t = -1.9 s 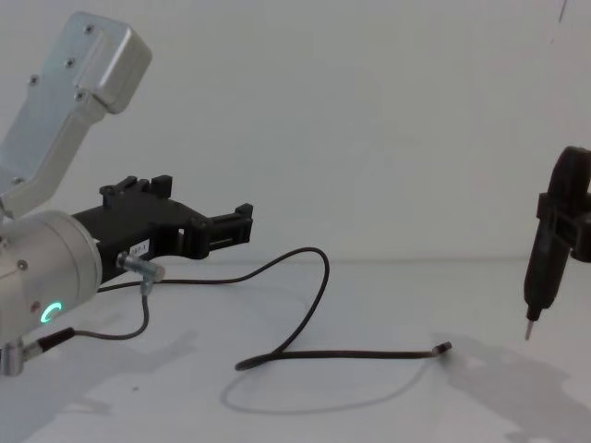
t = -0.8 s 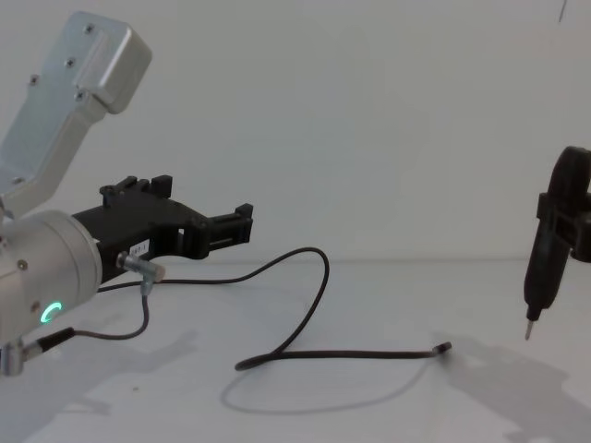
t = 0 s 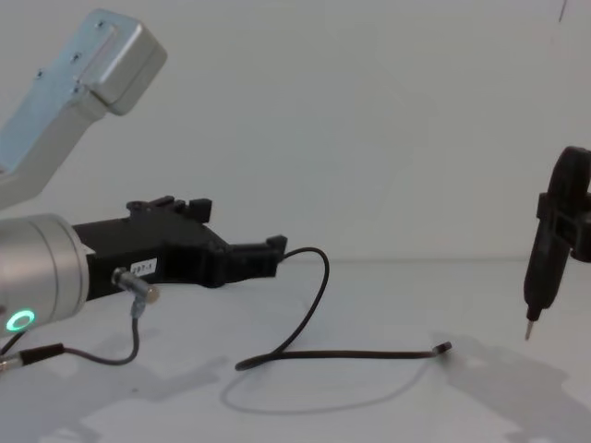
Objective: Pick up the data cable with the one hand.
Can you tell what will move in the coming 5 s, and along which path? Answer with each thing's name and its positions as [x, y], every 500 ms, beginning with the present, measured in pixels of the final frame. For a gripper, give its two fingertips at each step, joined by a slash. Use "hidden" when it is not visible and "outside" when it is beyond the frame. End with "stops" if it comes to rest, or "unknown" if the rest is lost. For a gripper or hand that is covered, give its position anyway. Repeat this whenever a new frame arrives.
black data cable: [292, 318] [292, 318] [292, 318] [292, 318] [292, 318] [292, 318] [288, 318] [282, 318] [276, 318] [292, 321] [313, 323]
black voltage tester pen: [556, 235] [556, 235] [556, 235] [556, 235] [556, 235] [556, 235] [558, 233] [563, 229] [567, 225] [573, 208] [578, 188]
left gripper: [279, 246]/[203, 209] [316, 286]/[246, 235] [347, 343]/[289, 275] [360, 365]/[304, 295] [367, 375]/[317, 312] [364, 368]/[327, 322] [357, 360]/[331, 327] [347, 352]/[330, 326] [337, 343]/[330, 326] [340, 345]/[335, 326] [346, 348]/[342, 326]
right gripper: [544, 207]/[572, 201] [544, 207]/[572, 201] [544, 207]/[572, 201] [544, 207]/[572, 201] [544, 207]/[572, 201] [544, 207]/[572, 201] [547, 204]/[574, 199] [551, 200]/[578, 195] [556, 196]/[583, 192] [565, 173]/[586, 171] [574, 144]/[589, 146]

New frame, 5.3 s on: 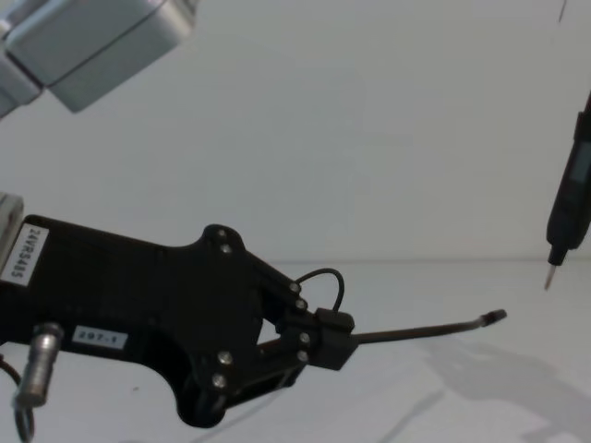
black voltage tester pen: [582, 175] [584, 180] [576, 189] [564, 183] [556, 168] [553, 163] [553, 168] [554, 179] [553, 188] stops
right gripper: [580, 127]/[589, 131] [580, 130]/[589, 134] [569, 146]/[589, 150] [557, 141]/[589, 143] [551, 126]/[584, 127] [549, 121]/[582, 122] [548, 127]/[582, 128] [547, 138]/[581, 139] [545, 148]/[578, 149] stops

